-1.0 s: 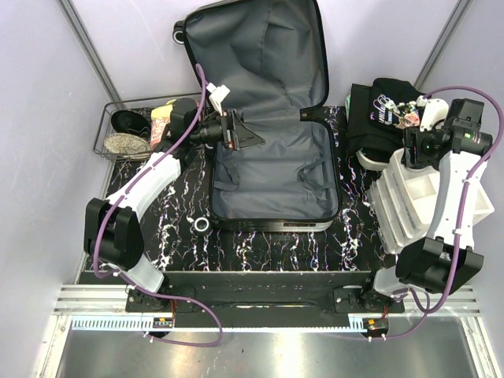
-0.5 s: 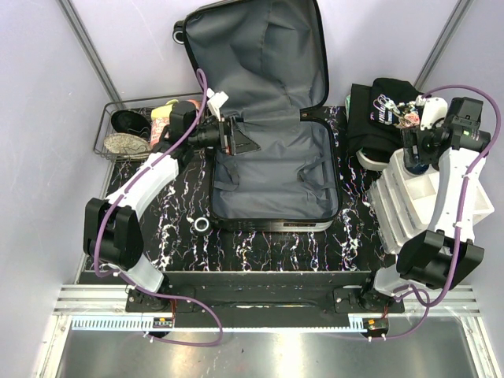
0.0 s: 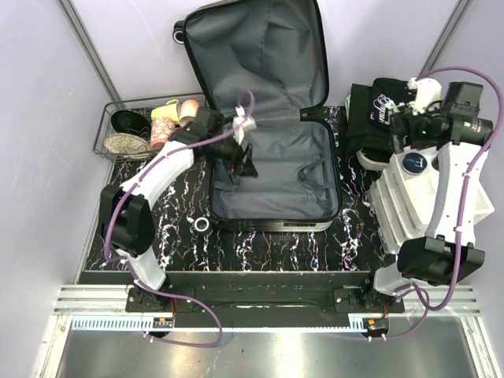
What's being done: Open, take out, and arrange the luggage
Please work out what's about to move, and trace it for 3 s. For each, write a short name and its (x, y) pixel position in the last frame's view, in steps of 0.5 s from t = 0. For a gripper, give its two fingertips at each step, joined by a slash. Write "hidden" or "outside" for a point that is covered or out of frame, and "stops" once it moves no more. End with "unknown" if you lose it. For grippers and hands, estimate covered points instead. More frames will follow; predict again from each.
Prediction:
robot's left gripper: (250, 165)/(258, 176) (237, 209)/(242, 223) (242, 205)/(248, 217) (243, 178)/(254, 191) (198, 138)/(216, 142) (164, 154)/(189, 157) (154, 184)/(182, 189)
robot's right gripper: (390, 144)/(421, 136) (323, 173)/(334, 167) (297, 207)/(302, 204) (289, 216)/(296, 211) (292, 158)/(310, 142) (331, 153)/(358, 145) (334, 170)/(361, 166)

